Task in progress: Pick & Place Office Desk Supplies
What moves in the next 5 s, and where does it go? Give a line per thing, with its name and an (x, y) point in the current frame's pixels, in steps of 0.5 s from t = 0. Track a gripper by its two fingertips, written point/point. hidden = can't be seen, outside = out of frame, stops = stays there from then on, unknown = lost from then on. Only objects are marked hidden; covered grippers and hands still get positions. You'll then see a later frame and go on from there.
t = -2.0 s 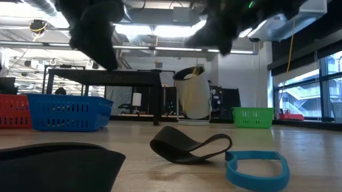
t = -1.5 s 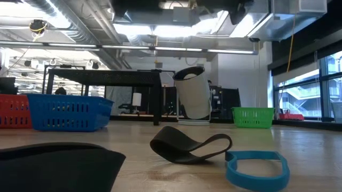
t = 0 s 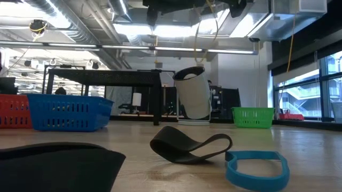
thin yellow rubber band: (206, 29) (194, 34) (174, 56) hidden (85, 78) (83, 86) hidden hidden hidden hidden hidden
robot's left gripper: (204, 3)/(205, 1) (205, 2)/(205, 2) (193, 7)/(193, 6) (149, 16)/(149, 16) (101, 49)/(101, 49) (87, 76)/(87, 76) (74, 90)/(77, 89) (68, 91)/(72, 90) (78, 88)/(82, 87) (86, 85)/(90, 83) (86, 85)/(90, 83)
robot's right gripper: outside outside (212, 18)/(211, 28) (221, 35)/(220, 42) (220, 35)/(219, 42) (220, 35)/(219, 42) (223, 34)/(221, 42) (289, 63)/(281, 75) outside outside outside

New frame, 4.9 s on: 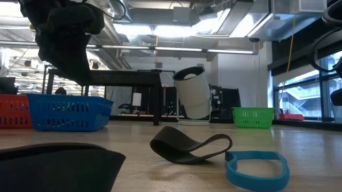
yellow crayon box: hidden hidden (273, 66) (223, 20) (217, 42) (226, 68) (241, 84) (252, 98) (253, 103) (252, 105) (251, 106)
robot's left gripper: (86, 85)/(90, 83) (87, 85)/(92, 83) (99, 79)/(104, 76) (130, 51)/(137, 46) (159, 25)/(167, 15) (164, 38)/(173, 27) stops
robot's right gripper: outside outside (274, 55)/(274, 55) (238, 4)/(238, 4) (225, 31)/(225, 31) (239, 63)/(239, 63) (246, 70)/(246, 70) (259, 87)/(259, 87) (257, 93)/(257, 93) (256, 94)/(257, 94) (255, 97)/(256, 97)

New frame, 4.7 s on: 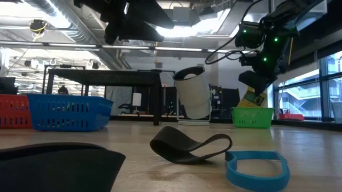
yellow crayon box: (251, 106) (250, 106) (249, 107) (244, 110) stops
robot's right gripper: (256, 94)/(256, 94) (256, 97)/(256, 97) (255, 98)/(258, 96) (257, 97)/(261, 95) (261, 85)/(263, 84) (310, 76)/(303, 82) outside outside outside outside outside

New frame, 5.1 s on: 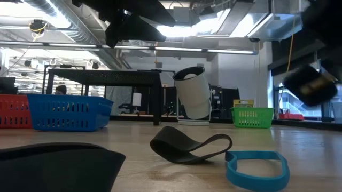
yellow crayon box: hidden (229, 32) (226, 42) (225, 59) (238, 77) (250, 96) (251, 104) (248, 109) (248, 112) (247, 115) (247, 117)
robot's left gripper: (166, 38)/(174, 25) (166, 38)/(174, 25) (167, 35)/(176, 23) (169, 33)/(177, 21) (168, 33)/(177, 22) (168, 35)/(176, 23) (168, 35)/(176, 24) (167, 37)/(175, 26) (166, 37)/(175, 27) (168, 37)/(176, 26) (172, 56)/(177, 39)
robot's right gripper: outside (253, 25)/(253, 25) (241, 18)/(241, 18) (235, 42)/(236, 42) (254, 66)/(254, 66) (254, 82)/(255, 82) (251, 87)/(251, 87) (249, 95)/(249, 95) (249, 96)/(250, 94) (246, 86)/(251, 83) (239, 77)/(243, 78)

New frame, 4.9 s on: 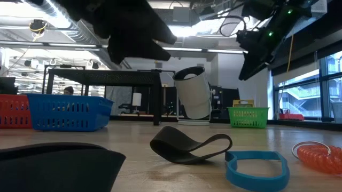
wide black rubber band: (190, 145) (190, 145) (190, 145) (191, 146) (192, 121) (193, 84) hidden (139, 56) (84, 91) (79, 97) hidden
robot's left gripper: (170, 55)/(175, 40) (187, 76)/(193, 51) (203, 111)/(202, 109) (191, 157)/(191, 168) (187, 163)/(187, 163) (206, 35)/(207, 35) outside (150, 53)/(150, 53) (86, 92)/(87, 92) (84, 94)/(86, 94) (82, 91)/(88, 93)
robot's right gripper: (240, 79)/(243, 79) (246, 65)/(247, 70) (262, 44)/(262, 52) (264, 40)/(263, 48) (264, 40)/(263, 48) (258, 39)/(258, 45) (249, 41)/(253, 45) (244, 43)/(247, 45) (240, 53)/(243, 55) (235, 60)/(239, 63) (236, 61)/(239, 63)

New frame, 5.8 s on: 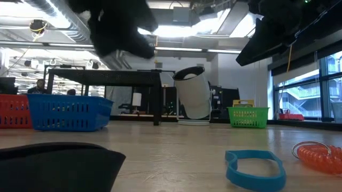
wide black rubber band: (56, 171) (45, 171) (34, 171) hidden hidden hidden (137, 31) (96, 75) (89, 96) hidden hidden
robot's left gripper: (153, 52)/(154, 27) (133, 137)/(76, 101) outside outside outside outside (144, 48)/(144, 49) (103, 78)/(103, 78) (99, 94)/(100, 95) (98, 94)/(102, 96) (114, 79)/(118, 78)

